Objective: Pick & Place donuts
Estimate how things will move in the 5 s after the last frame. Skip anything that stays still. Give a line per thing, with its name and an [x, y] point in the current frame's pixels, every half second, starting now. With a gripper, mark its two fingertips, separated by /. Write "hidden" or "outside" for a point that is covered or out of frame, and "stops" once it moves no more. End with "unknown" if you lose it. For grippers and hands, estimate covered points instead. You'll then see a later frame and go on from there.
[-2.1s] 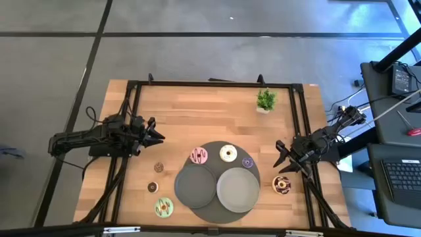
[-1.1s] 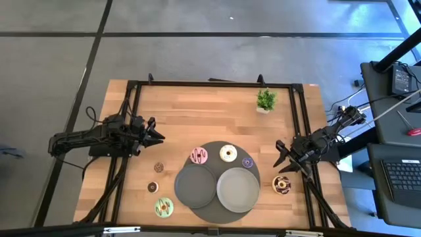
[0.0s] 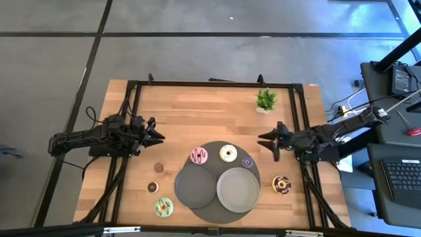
large chocolate drizzled donut: [282, 185] [282, 185] [282, 185] [282, 185] [282, 185] [284, 185] [262, 182] [239, 177] stops
robot's right gripper: [257, 142]/[258, 137] [254, 154]/[256, 149] [278, 174]/[278, 168] [280, 180]/[280, 175] [281, 181]/[281, 176] [284, 180]/[284, 180] [258, 174]/[258, 174] [238, 174]/[238, 174] [238, 175]/[239, 172] [241, 168]/[242, 161] [253, 146]/[255, 139]

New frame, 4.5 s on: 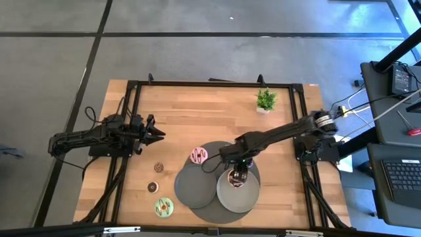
small brown sprinkled donut: [159, 167] [159, 167] [159, 167] [159, 167] [159, 167] [158, 172] [183, 172] [194, 176] stops
robot's left gripper: [165, 135]/[163, 138] [166, 141]/[165, 144] [161, 159]/[163, 161] [161, 161]/[163, 163] [157, 163]/[159, 165] [158, 169]/[158, 169] [188, 168]/[188, 168] [196, 175]/[196, 175] stops
robot's right gripper: [240, 170]/[242, 163] [253, 148]/[254, 140] [249, 149]/[250, 143] stops

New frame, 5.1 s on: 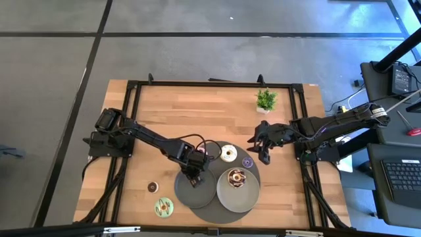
large white sprinkled donut: [228, 153] [228, 153] [228, 153] [228, 153] [229, 154] [236, 168] [248, 190] stops
robot's left gripper: [194, 176]/[195, 178] [196, 169]/[198, 172] [198, 163]/[200, 167] [198, 163]/[200, 167] [197, 163]/[199, 167] [197, 164]/[199, 169] [197, 164]/[199, 169] [197, 165]/[199, 170] [196, 167]/[198, 172] [187, 170]/[189, 174] [165, 179]/[168, 183]
robot's right gripper: [247, 149]/[248, 142] [238, 154]/[239, 146] [232, 153]/[235, 143] [231, 153]/[234, 146] [232, 149]/[232, 148] [239, 166]/[239, 166] [251, 185]/[251, 185] [252, 186]/[252, 186] [253, 188]/[253, 186] [252, 189]/[253, 181] [250, 178]/[252, 171]

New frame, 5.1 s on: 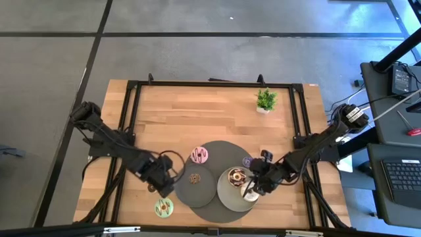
small dark chocolate donut: [153, 188] hidden hidden hidden hidden [169, 190] hidden hidden hidden [188, 188] [188, 188]
robot's left gripper: [159, 180]/[163, 185] [146, 186]/[151, 188] [148, 186]/[151, 187] [148, 186]/[151, 187] [150, 188]/[150, 188] [175, 181]/[175, 181] [187, 184]/[187, 184] [187, 186]/[187, 186] [186, 185]/[187, 186] [187, 182]/[190, 184] [188, 179]/[191, 182]
robot's right gripper: [249, 177]/[251, 169] [245, 174]/[247, 167] [244, 173]/[246, 166] [244, 173]/[246, 166] [244, 173]/[246, 166] [244, 173]/[246, 166] [244, 173]/[246, 166] [244, 173]/[246, 166] [244, 173]/[246, 166] [244, 173]/[246, 166] [240, 172]/[241, 164]

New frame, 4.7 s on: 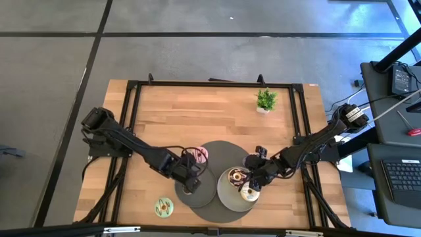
large green drizzled donut: [164, 207] [164, 207] [164, 207] [164, 207] [164, 207] [170, 207] [202, 193] [227, 188] [234, 196] stops
robot's left gripper: [189, 177]/[192, 180] [181, 189]/[183, 192] [165, 200]/[169, 207] [157, 199]/[161, 205] [158, 199]/[161, 205] [159, 203]/[159, 203] [196, 189]/[196, 189] [226, 184]/[226, 184] [230, 191]/[230, 191] stops
robot's right gripper: [244, 173]/[246, 165] [240, 171]/[241, 163] [238, 167]/[239, 159] [235, 168]/[237, 160] [235, 168]/[236, 160] [235, 168]/[236, 160] [240, 165]/[241, 158] [257, 155]/[260, 148] stops

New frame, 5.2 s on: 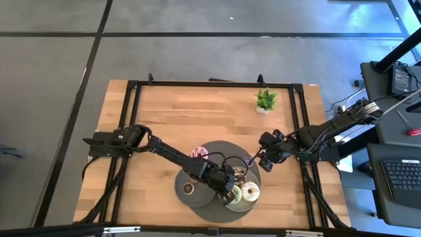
small purple donut: [247, 162] [247, 162] [247, 162] [247, 162] hidden hidden hidden hidden hidden [222, 150] [220, 155]
robot's left gripper: [228, 189]/[228, 191] [226, 188]/[229, 191] [227, 184]/[231, 189] [216, 157]/[219, 163] [213, 158]/[217, 166] [212, 162]/[215, 169] [212, 162]/[215, 169] [212, 162]/[215, 169] [205, 160]/[209, 167] [192, 158]/[195, 165] [192, 159]/[195, 166]
robot's right gripper: [257, 155]/[260, 149] [257, 155]/[260, 149] [257, 156]/[260, 149] [252, 162]/[255, 155] [250, 160]/[252, 156] [250, 160]/[251, 158] [248, 162]/[251, 158] [249, 162]/[251, 158] [247, 159]/[247, 159] [224, 148]/[224, 147] [222, 154]/[222, 153]

